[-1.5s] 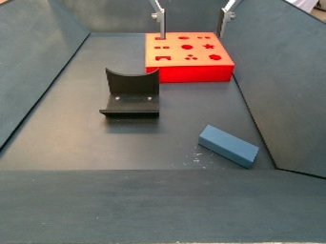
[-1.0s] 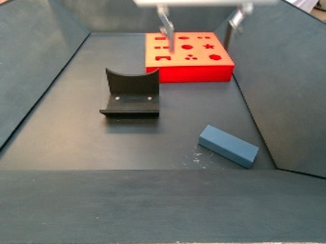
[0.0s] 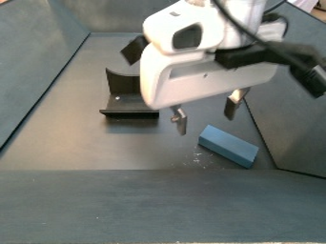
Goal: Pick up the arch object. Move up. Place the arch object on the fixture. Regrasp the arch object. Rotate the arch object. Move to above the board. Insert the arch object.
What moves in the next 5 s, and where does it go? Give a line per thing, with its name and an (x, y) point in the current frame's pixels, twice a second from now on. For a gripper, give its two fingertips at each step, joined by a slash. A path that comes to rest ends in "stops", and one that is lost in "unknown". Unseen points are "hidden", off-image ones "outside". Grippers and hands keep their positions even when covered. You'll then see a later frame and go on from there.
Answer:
blue arch block: (228, 146) (228, 146) (228, 146) (228, 146) (229, 146) (227, 144) (231, 142) (236, 127) (242, 110) (253, 86) (245, 59)
gripper: (185, 129)/(225, 117) (183, 145)/(219, 130) (196, 146)/(229, 128) (197, 151)/(228, 133) (206, 145)/(220, 137) (206, 141)/(219, 133) (209, 139)/(223, 131) (211, 123)/(225, 115) (213, 106)/(229, 98) (219, 84)/(235, 77) (218, 55)/(237, 49)

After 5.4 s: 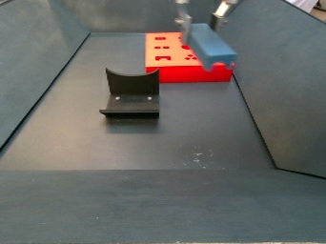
blue arch block: (210, 46) (174, 38) (147, 35) (134, 33) (130, 32) (132, 42) (133, 67) (131, 84) (132, 88) stops
gripper: (187, 42)/(208, 41) (160, 34)/(181, 36) (138, 31)/(159, 33) (124, 25)/(144, 27) (120, 23)/(140, 24) (121, 22)/(140, 22) (124, 53)/(141, 52) (123, 77)/(140, 77) (116, 78)/(146, 78) (109, 61)/(147, 61) (104, 33)/(146, 33)

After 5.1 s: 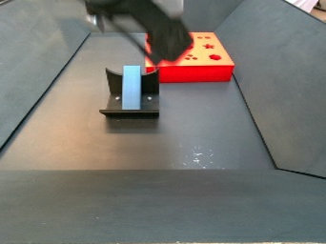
blue arch block: (132, 88) (132, 88) (132, 88) (132, 88) (132, 88) (132, 88) (132, 88) (132, 88) (132, 88) (132, 88) (137, 83)
gripper: (104, 28)/(146, 27) (107, 7)/(149, 4) (107, 9)/(149, 5) (107, 11)/(149, 6) (107, 10)/(151, 6) (107, 8)/(152, 5) (106, 7)/(152, 4) (113, 41)/(155, 37) (116, 67)/(154, 64) (116, 83)/(152, 80) (123, 82)/(145, 81)

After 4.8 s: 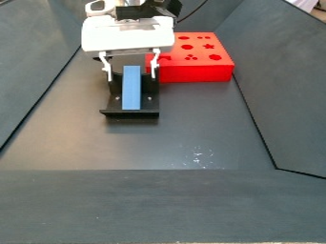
blue arch block: (132, 88) (145, 75) (160, 59) (189, 28) (207, 10) (208, 9) (206, 12) (210, 12) (213, 12) stops
gripper: (116, 83)/(152, 80) (131, 77)/(148, 75) (150, 53)/(169, 52) (174, 23)/(195, 22) outside outside outside outside outside outside outside

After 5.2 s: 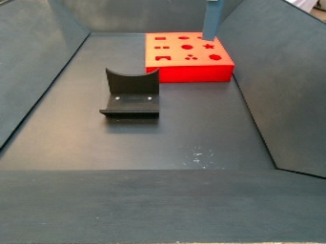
blue arch block: (213, 13) (213, 13) (213, 13) (213, 17) (213, 21) (210, 38) (206, 63) (204, 73) (202, 80) (201, 84) (201, 84)
gripper: outside outside outside outside outside (218, 30)/(199, 30) (213, 57)/(195, 58) (209, 77)/(193, 77) (215, 77)/(185, 77) (221, 61)/(183, 61) (224, 48)/(186, 49)

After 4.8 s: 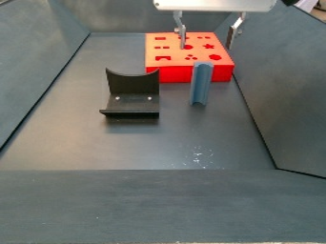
gripper: (225, 48)/(185, 48) (222, 46)/(187, 51) (218, 44)/(191, 54) (212, 42)/(198, 56) (206, 41)/(205, 57) (200, 41)/(212, 58) (194, 42)/(219, 57) (189, 43)/(223, 55) (186, 45)/(226, 52) (185, 48)/(226, 50) (186, 59)/(224, 60)

